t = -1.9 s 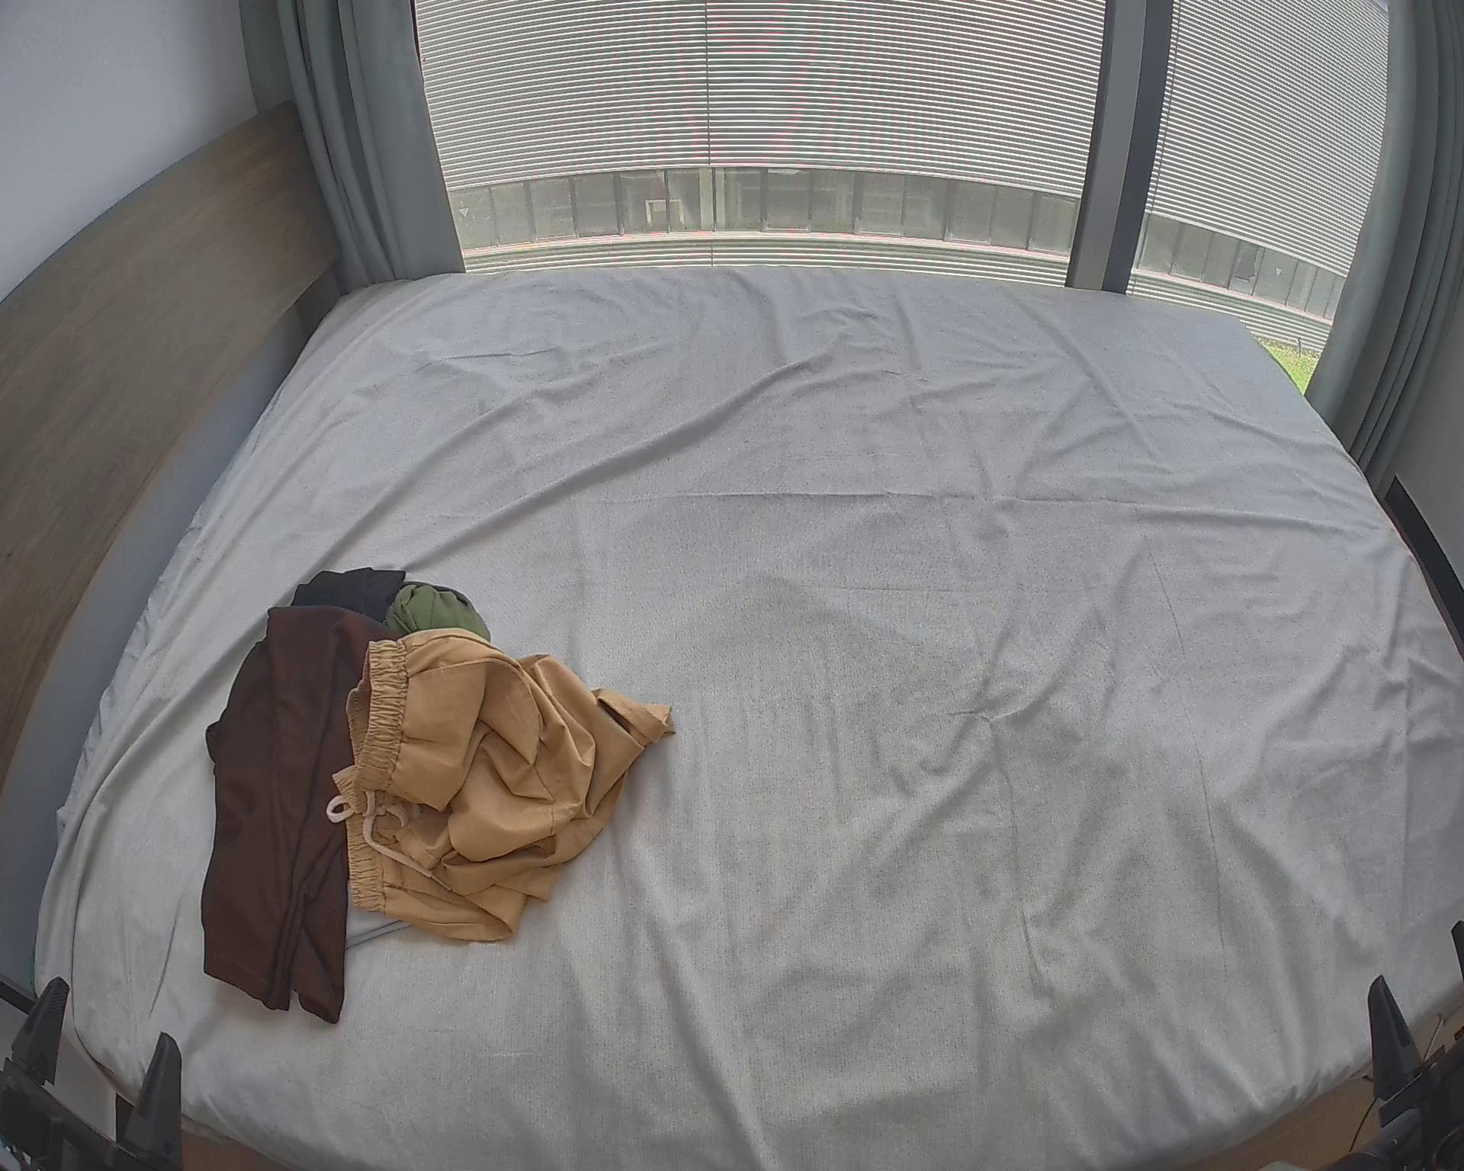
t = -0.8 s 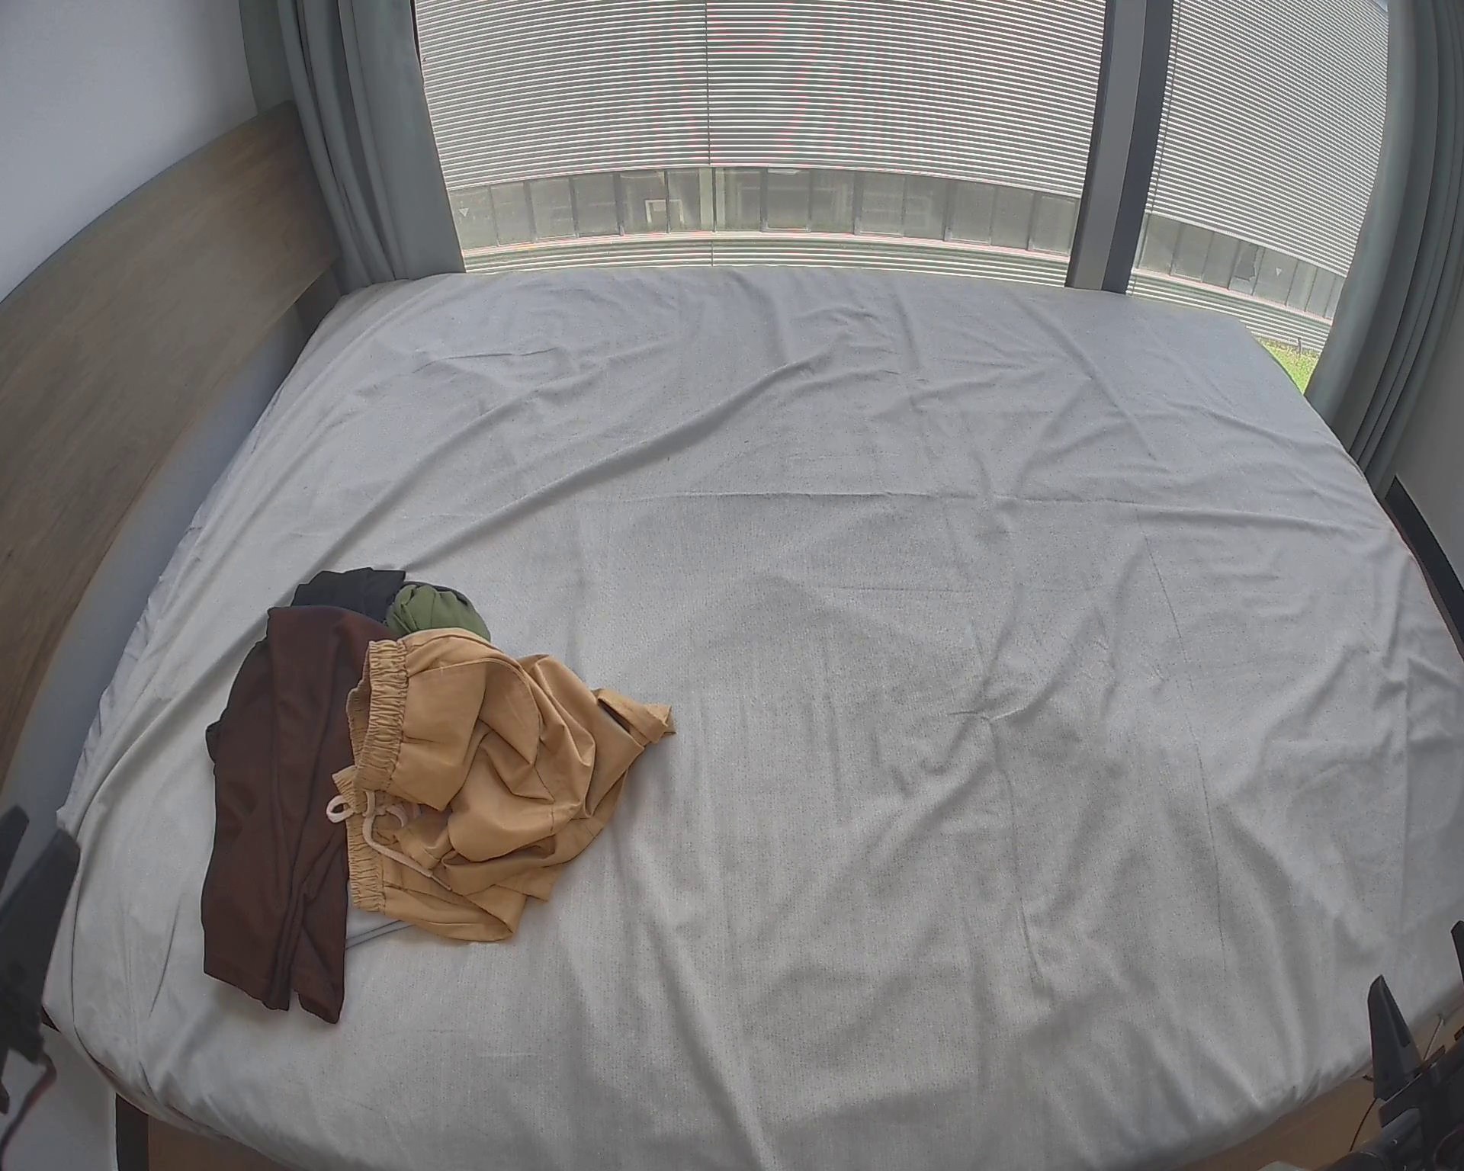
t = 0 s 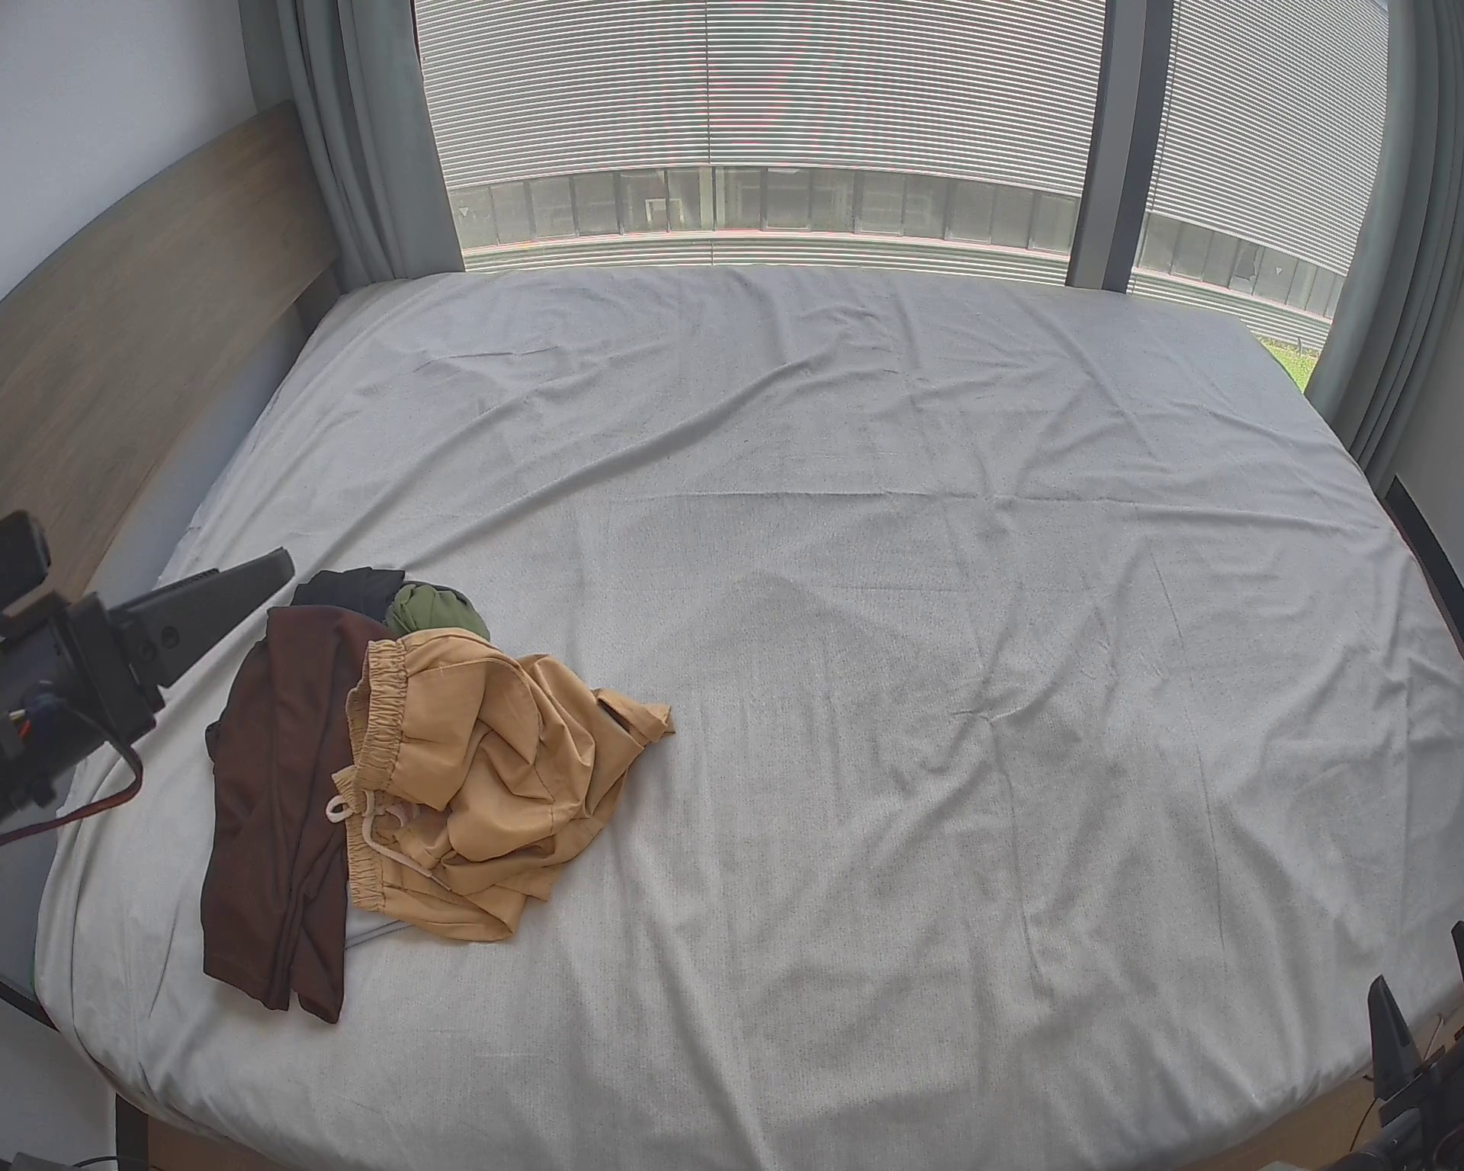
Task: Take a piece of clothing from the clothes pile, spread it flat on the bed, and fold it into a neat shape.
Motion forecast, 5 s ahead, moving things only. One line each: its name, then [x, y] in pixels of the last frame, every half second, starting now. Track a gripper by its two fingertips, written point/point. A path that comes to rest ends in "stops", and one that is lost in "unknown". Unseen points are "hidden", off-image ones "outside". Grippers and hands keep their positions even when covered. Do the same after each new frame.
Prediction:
tan drawstring shorts: [483, 778] [483, 778] [483, 778] [483, 778] [483, 778] [483, 778] [487, 775] [499, 768] [510, 761] [535, 749] [600, 718]
robot's left gripper: [213, 573]/[276, 559] [274, 642]/[344, 618] [320, 651]/[387, 624] [346, 658]/[408, 619] [369, 666]/[431, 628] [395, 678]/[455, 639] [432, 653]/[442, 646] [465, 615]/[468, 613] [509, 588]/[512, 586] [529, 577]/[533, 575] [596, 503]/[600, 501]

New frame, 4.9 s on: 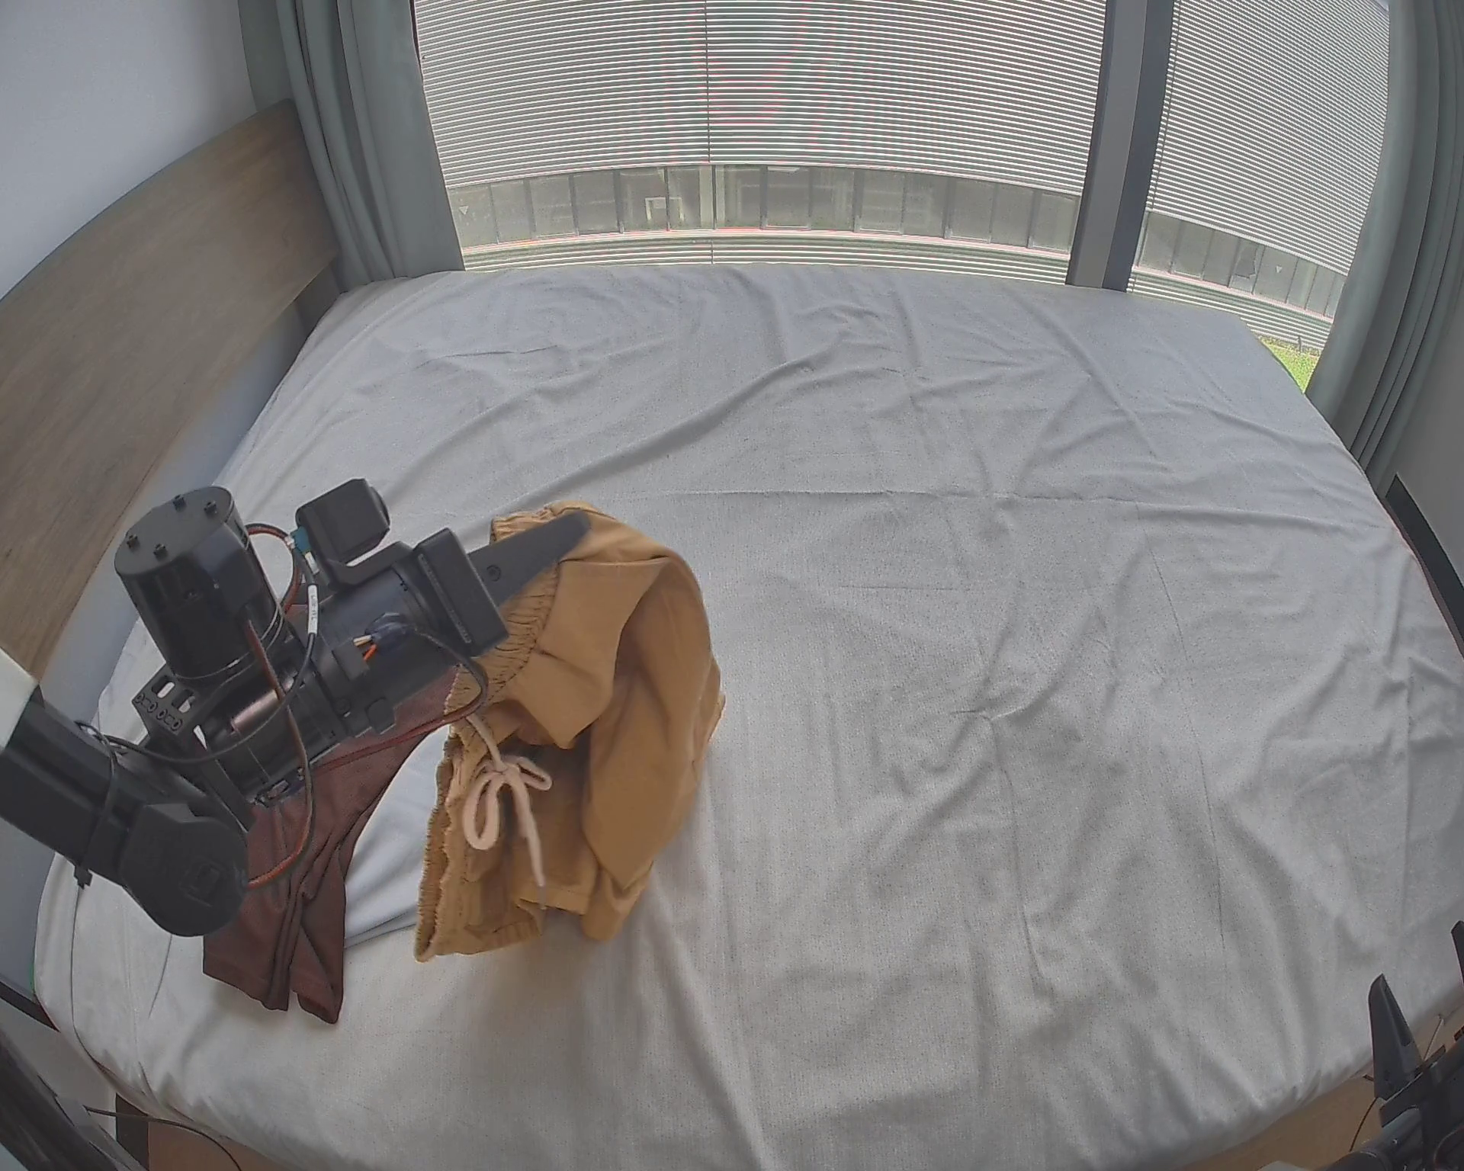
tan drawstring shorts: [572, 725] [713, 691] [787, 675] [827, 668] [845, 666] [770, 679] [754, 682] [754, 681] [755, 679] [748, 676] [743, 676]
robot's left gripper: [575, 521]/[579, 518] [703, 405]/[707, 401] [841, 288]/[847, 281] [941, 151]/[946, 141] [850, 268]/[855, 260] [724, 321]/[728, 315] [711, 329]/[715, 323] [708, 329]/[712, 324] [707, 322]/[711, 316] [692, 319]/[696, 314] [680, 317]/[685, 312]
robot's right gripper: [1385, 971]/[1460, 921] [1385, 971]/[1460, 921] [1385, 971]/[1460, 921] [1385, 972]/[1460, 921] [1385, 971]/[1460, 921] [1385, 971]/[1460, 921] [1385, 972]/[1461, 921] [1432, 933]/outside [1399, 838]/[1430, 803] [1189, 827]/[1235, 806] [954, 892]/[1028, 863]

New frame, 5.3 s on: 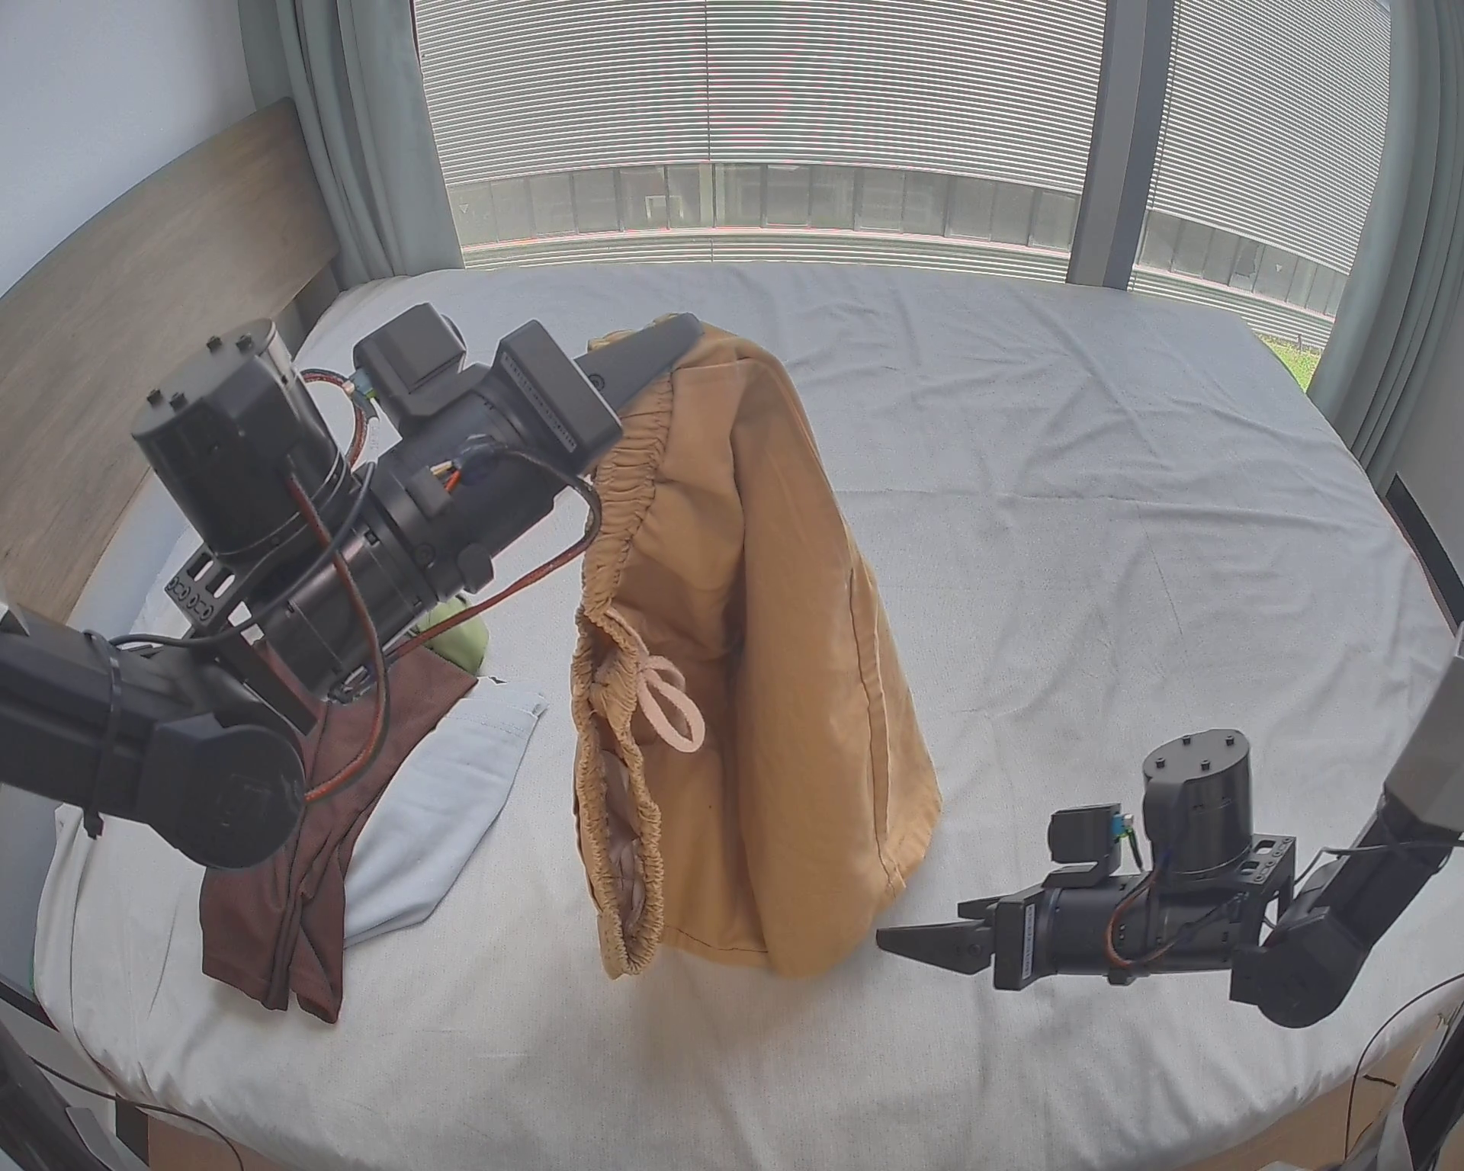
robot's left gripper: [686, 326]/[690, 321] [692, 320]/[697, 315] [704, 315]/[709, 311] [698, 327]/[703, 322] [692, 362]/[697, 357] [685, 374]/[690, 369] [676, 370]/[681, 366] stops
robot's right gripper: [885, 925]/[965, 898] [817, 965]/[900, 939] [823, 902]/[895, 891] [902, 852]/[906, 852] [961, 745]/[964, 746] [952, 721]/[985, 728] [884, 841]/[968, 836] [811, 929]/[897, 908] [778, 942]/[863, 922] [746, 910]/[830, 902] [720, 885]/[804, 884]

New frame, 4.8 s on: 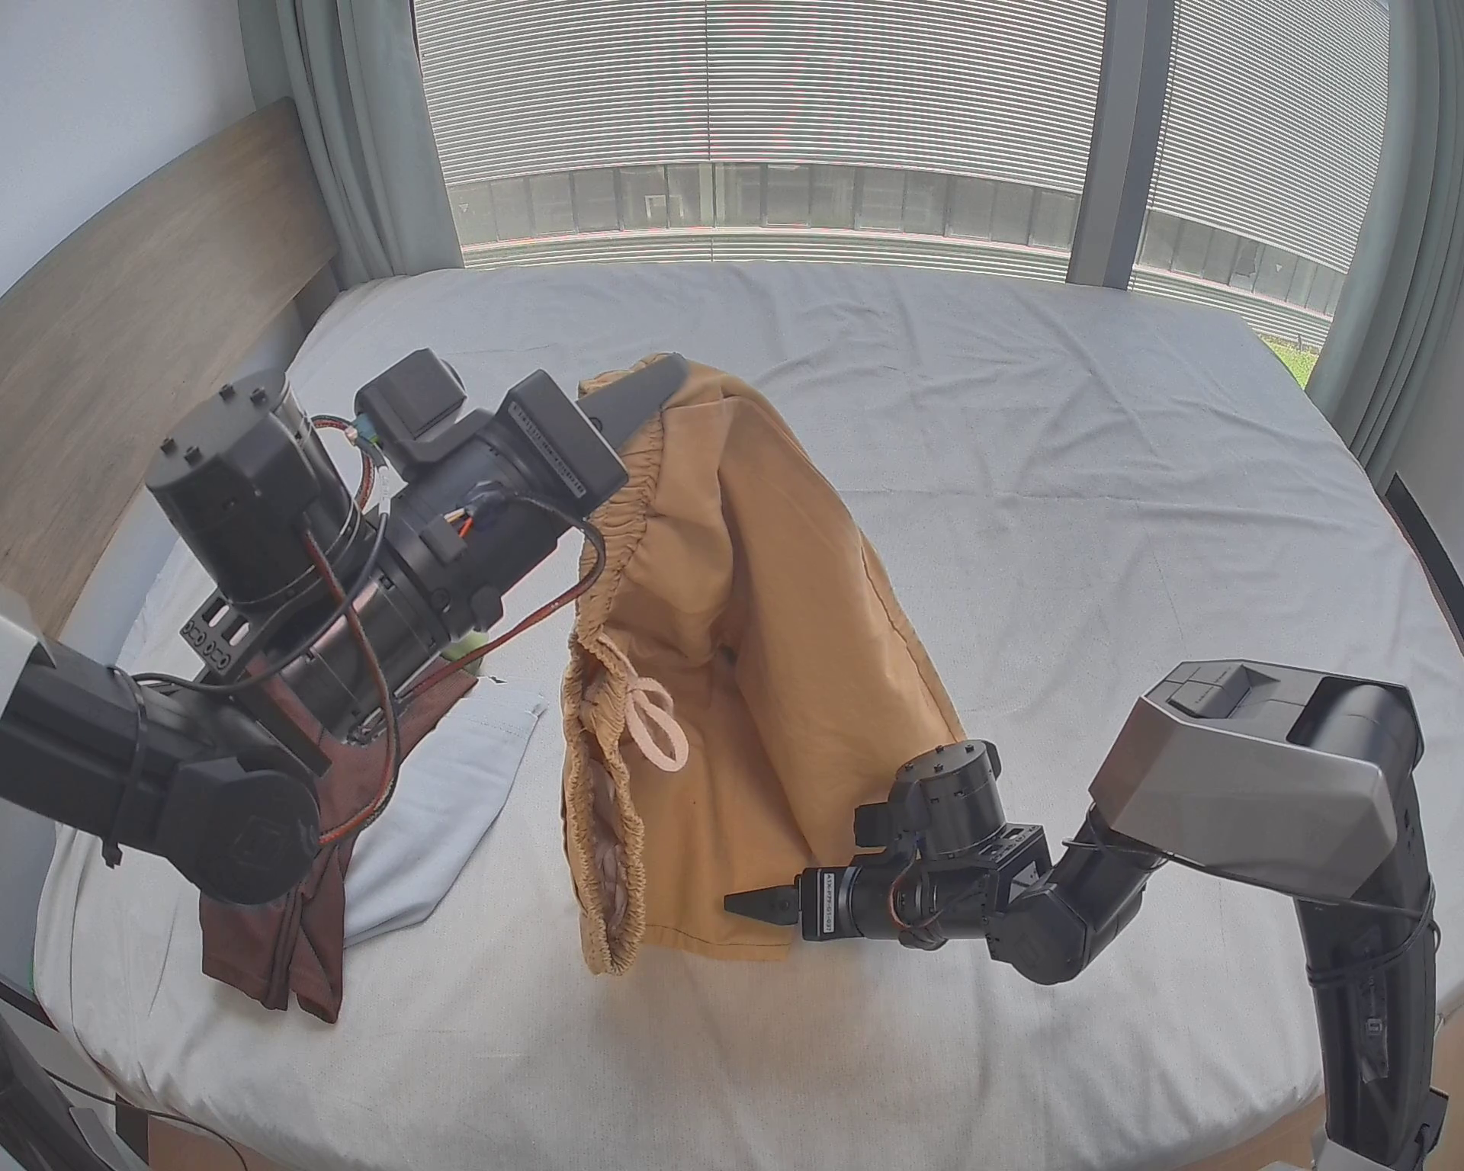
tan drawstring shorts: [746, 679] [753, 679] [760, 686] [787, 695] [817, 746] [810, 772] [803, 798] [766, 787] [739, 780] stops
robot's left gripper: [673, 365]/[678, 361] [682, 365]/[687, 361] [675, 365]/[680, 360] [675, 381]/[680, 376] [699, 431]/[704, 428] [695, 510]/[700, 508] [659, 527]/[664, 524] [605, 509]/[609, 506] [573, 498]/[577, 495] [574, 495]/[578, 492] [584, 494]/[588, 492]
robot's right gripper: [730, 893]/[814, 888] [713, 881]/[788, 884] [789, 897]/[793, 897] [911, 858]/[915, 858] [993, 862]/[997, 862] [1000, 878]/[1004, 878] [963, 910]/[1003, 908] [941, 940]/[1033, 928] [945, 958]/[1036, 939] [950, 995]/[1040, 966] [928, 963]/[1009, 941]

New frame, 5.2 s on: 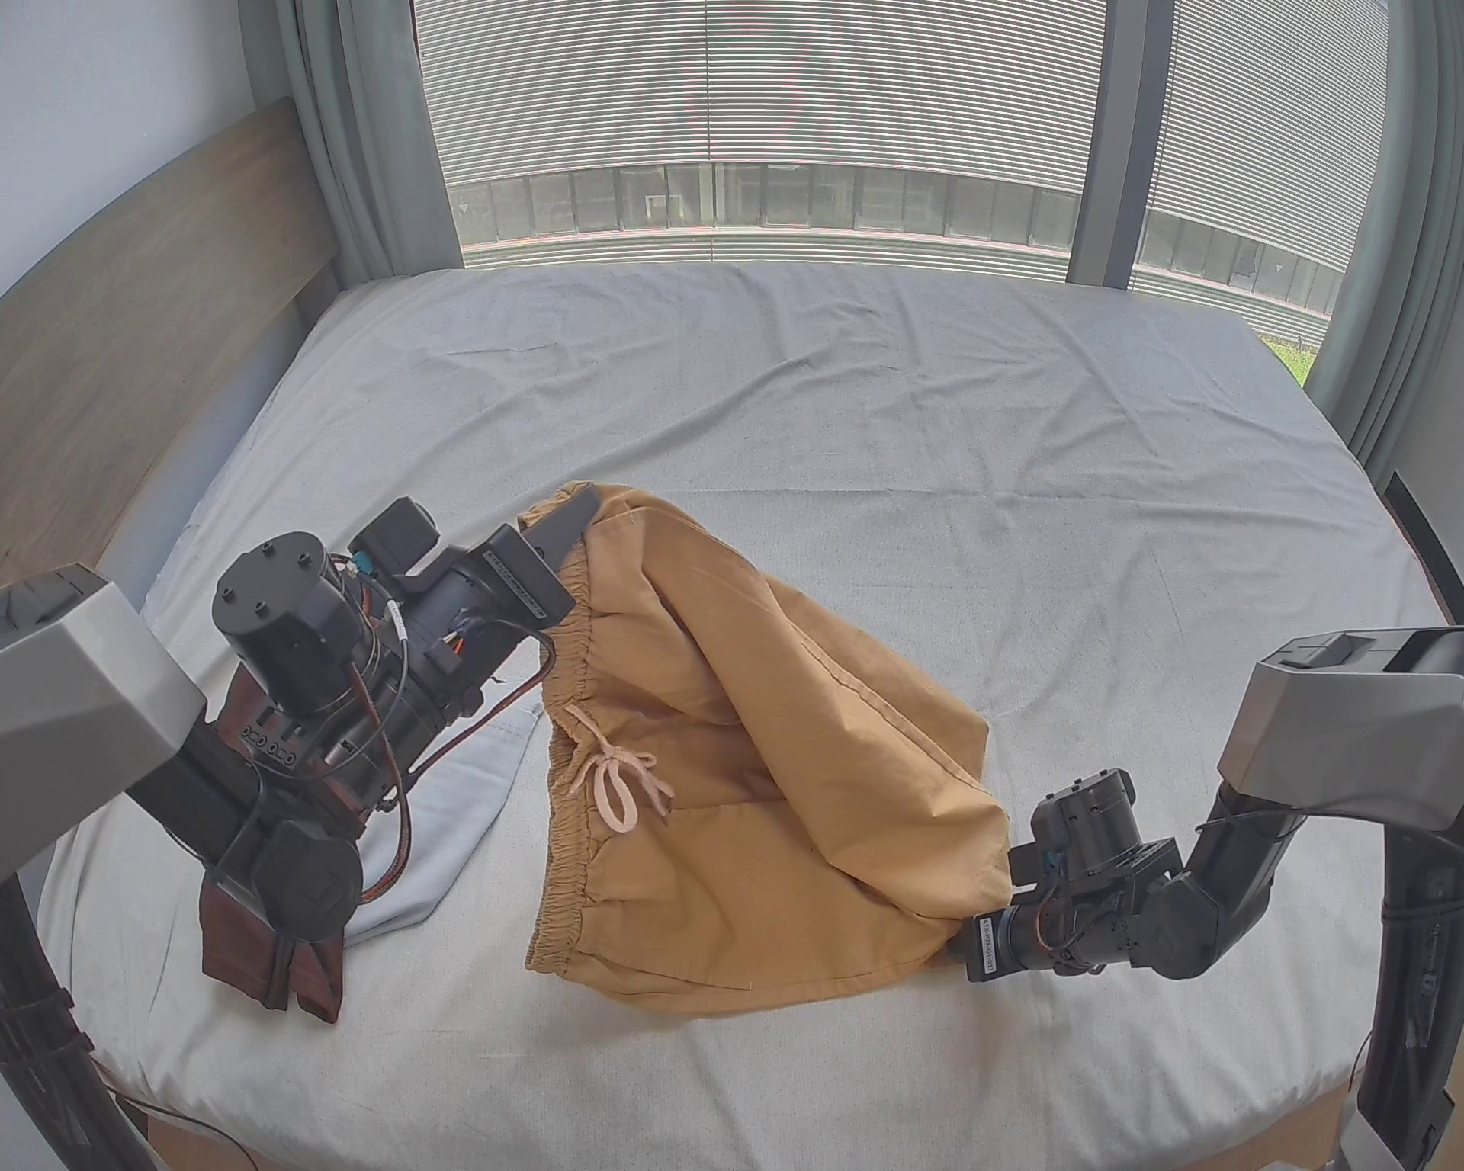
tan drawstring shorts: [750, 773] [760, 765] [780, 763] [772, 763] [746, 767] [736, 770] stops
robot's left gripper: [587, 494]/[591, 492] [585, 494]/[589, 492] [597, 505]/[601, 503] [593, 508]/[597, 505] [534, 513]/[538, 510] [529, 513]/[533, 511] [551, 510]/[555, 507] [550, 513]/[555, 511] stops
robot's right gripper: [951, 936]/[970, 931] [991, 907]/[996, 906] [1055, 849]/[1060, 849] [1024, 883]/[1029, 882] [974, 911]/[1027, 897] [939, 848]/[1024, 842] [929, 779]/[1004, 800] [905, 747]/[973, 785] [907, 722]/[970, 763] [930, 697]/[986, 742] [915, 697]/[963, 747]

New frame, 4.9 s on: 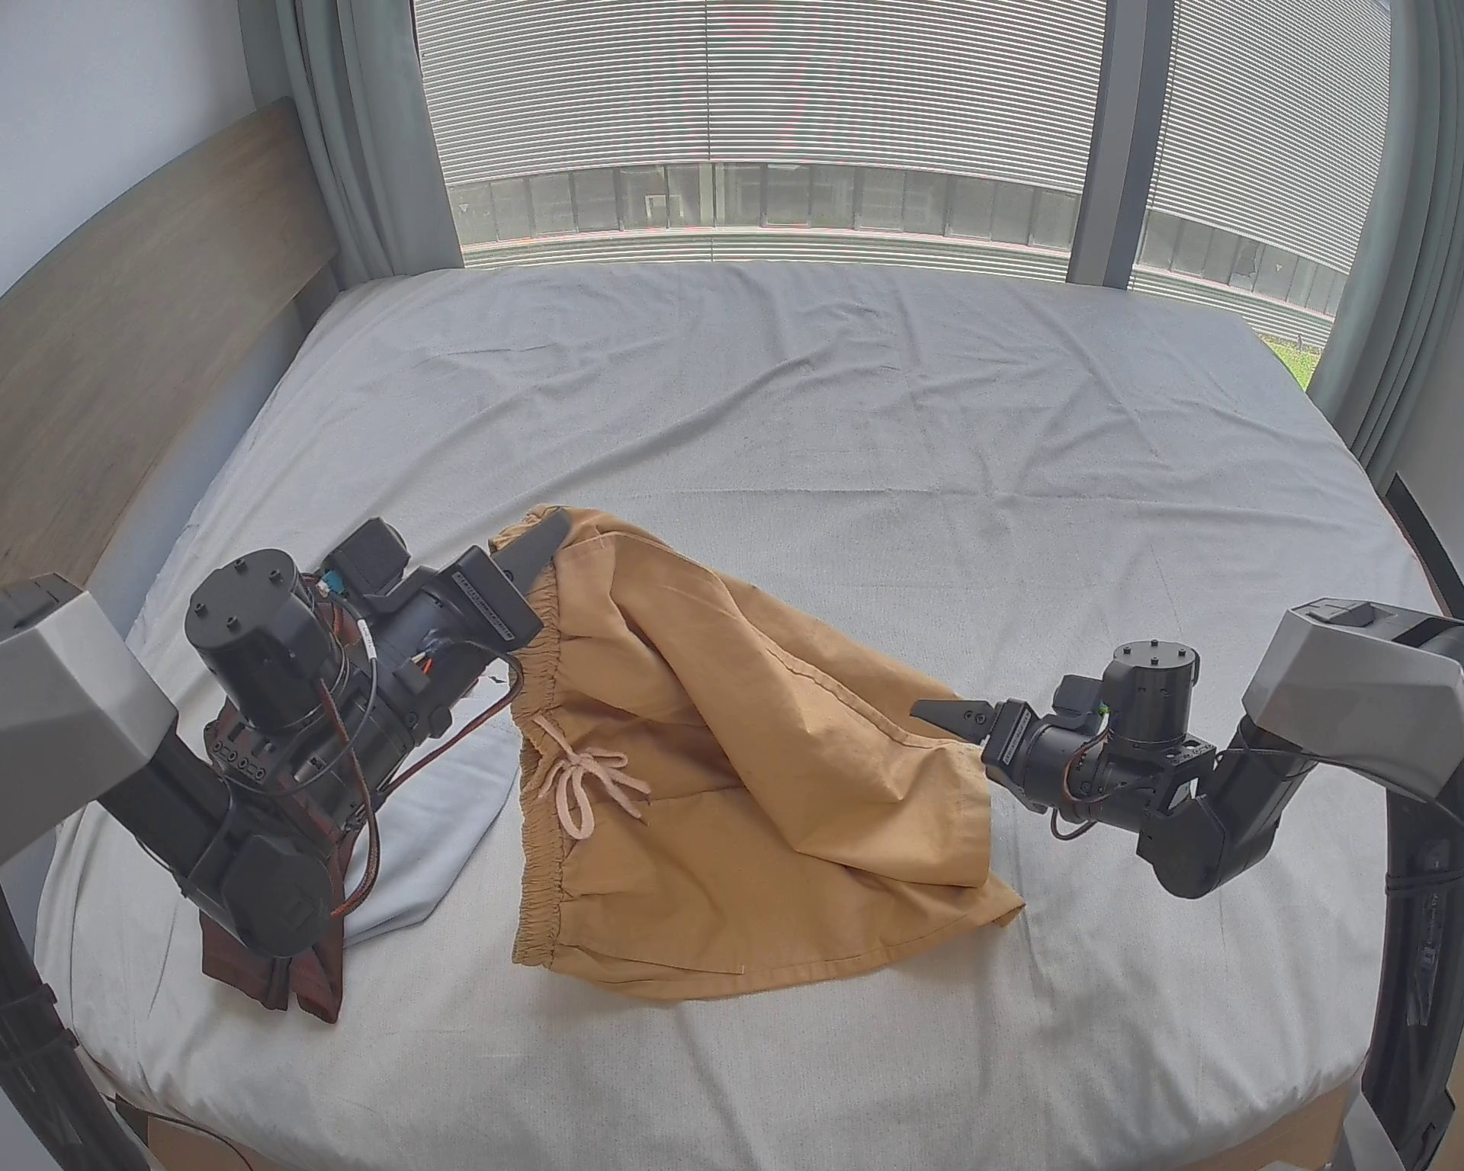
tan drawstring shorts: [725, 775] [725, 775] [725, 771] [726, 752] [730, 738] [732, 730] [729, 739] [723, 754] [717, 766] stops
robot's left gripper: [558, 519]/[562, 516] [560, 519]/[564, 516] [562, 518]/[567, 515] [575, 459]/[579, 457] [537, 458]/[541, 455] [525, 476]/[529, 473] [524, 502]/[528, 500] [518, 522]/[522, 520] stops
robot's right gripper: [918, 704]/[969, 752] [906, 700]/[952, 749] [925, 725]/[927, 728] [950, 665]/[952, 668] [1035, 609]/[1037, 612] [1057, 600]/[1058, 602] [1089, 569]/[1089, 572] [1093, 580]/[1094, 583] [1020, 731]/[1022, 732] [965, 781]/[981, 796] [922, 769]/[954, 797]

